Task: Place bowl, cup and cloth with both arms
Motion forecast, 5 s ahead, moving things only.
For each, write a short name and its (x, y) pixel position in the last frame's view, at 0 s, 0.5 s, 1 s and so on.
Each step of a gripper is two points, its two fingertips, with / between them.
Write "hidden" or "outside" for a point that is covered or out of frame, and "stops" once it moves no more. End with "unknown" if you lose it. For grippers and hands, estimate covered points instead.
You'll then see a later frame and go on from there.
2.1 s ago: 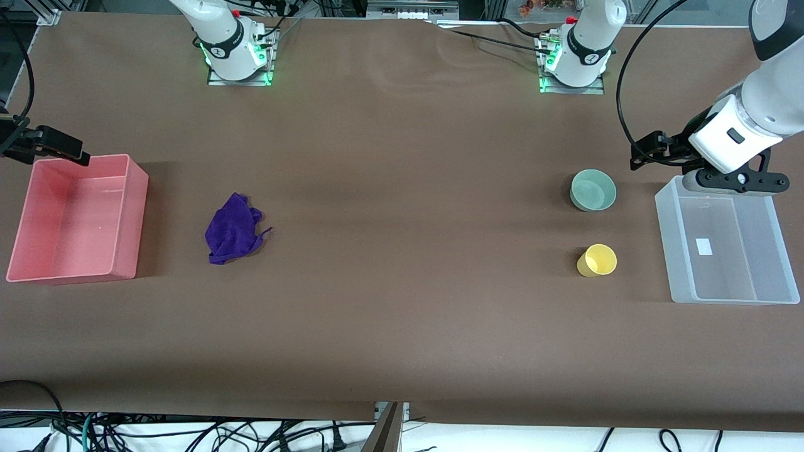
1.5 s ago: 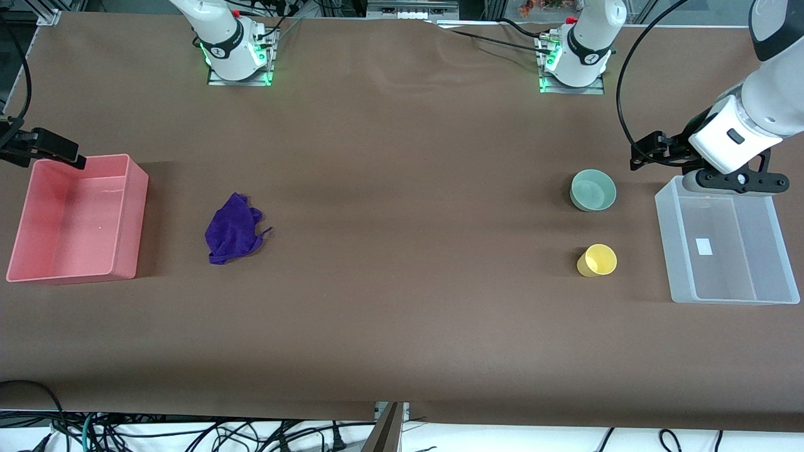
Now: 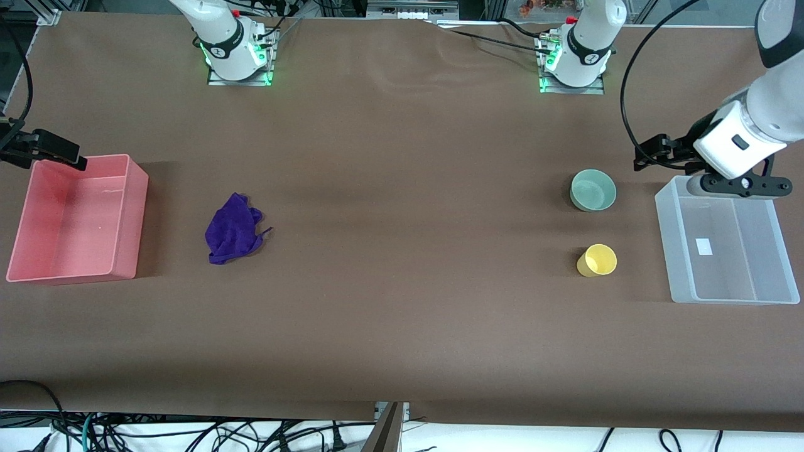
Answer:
purple cloth: (235, 229) (235, 229) (235, 229) (235, 229) (235, 229) (234, 228) (210, 226) (173, 225) (110, 217) (66, 212) (68, 211)
pale green bowl: (593, 190) (593, 190) (593, 190) (593, 190) (593, 190) (592, 190) (596, 189) (606, 187) (655, 188) (719, 193) (720, 219)
robot's left gripper: (637, 165)/(683, 169) (643, 165)/(686, 166) (623, 191)/(664, 193) (597, 203)/(631, 212) (596, 190)/(624, 209) (589, 193)/(607, 210) (598, 204)/(599, 206) (617, 203)/(618, 204) (664, 203)/(665, 204) (736, 209)/(737, 210) (731, 237)/(732, 238)
robot's right gripper: (32, 163)/(82, 165) (40, 172)/(90, 173) (135, 218)/(175, 215) (182, 237)/(217, 234) (202, 229)/(234, 226) (217, 229)/(234, 227) (221, 234)/(224, 234) (172, 224)/(175, 224) (68, 206)/(71, 205) (47, 205)/(50, 204) (49, 205)/(56, 203)

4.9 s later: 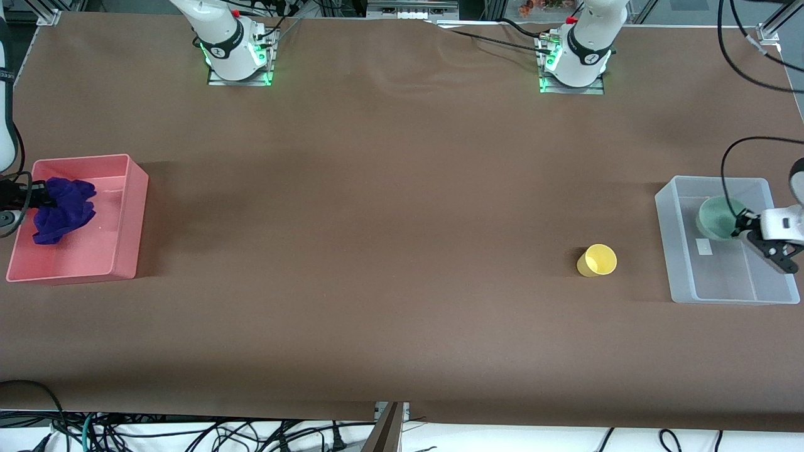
purple cloth: (64, 210) (96, 226) stops
pale green bowl: (721, 217) (710, 231) (712, 231) hidden hidden hidden hidden hidden (712, 231) stops
yellow cup: (597, 261) (597, 261) (597, 261) (597, 261) (597, 261) (597, 261) (597, 260) (612, 251) (671, 232) (733, 218) (724, 222)
robot's left gripper: (735, 233)/(737, 234) (720, 244)/(726, 249) (738, 227)/(767, 254) (672, 216)/(707, 240) (620, 255)/(653, 272) (599, 259)/(629, 275) (598, 263)/(611, 270) (613, 260)/(614, 261) (680, 240)/(681, 241) (753, 221)/(754, 222) (735, 229)/(736, 230)
robot's right gripper: (50, 204)/(54, 203) (32, 210)/(63, 200) (24, 226)/(65, 209) (76, 204)/(117, 197) (66, 182)/(112, 185) (43, 181)/(93, 185) (22, 172)/(75, 177) (35, 170)/(87, 173) stops

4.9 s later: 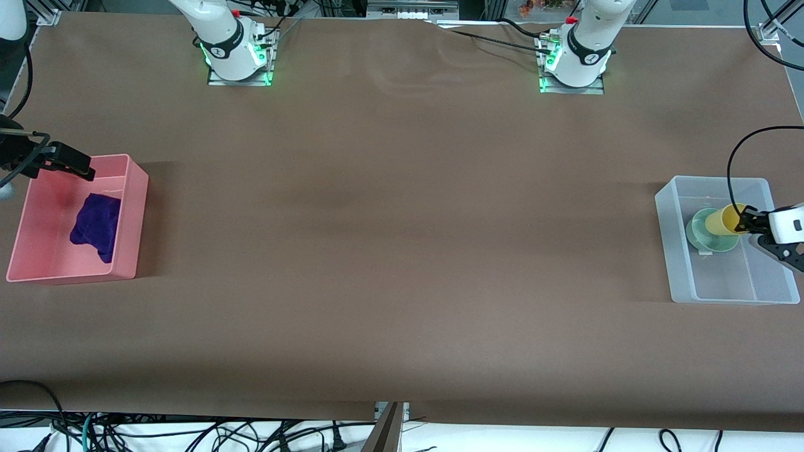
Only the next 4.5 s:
robot's left gripper: (738, 228)/(739, 228) (730, 233)/(731, 234) (724, 228)/(743, 241) (735, 202)/(774, 227) (663, 178)/(708, 197) (647, 166)/(692, 185) (653, 156)/(702, 168) (637, 148)/(685, 152) (635, 141)/(681, 143) (632, 148)/(680, 151)

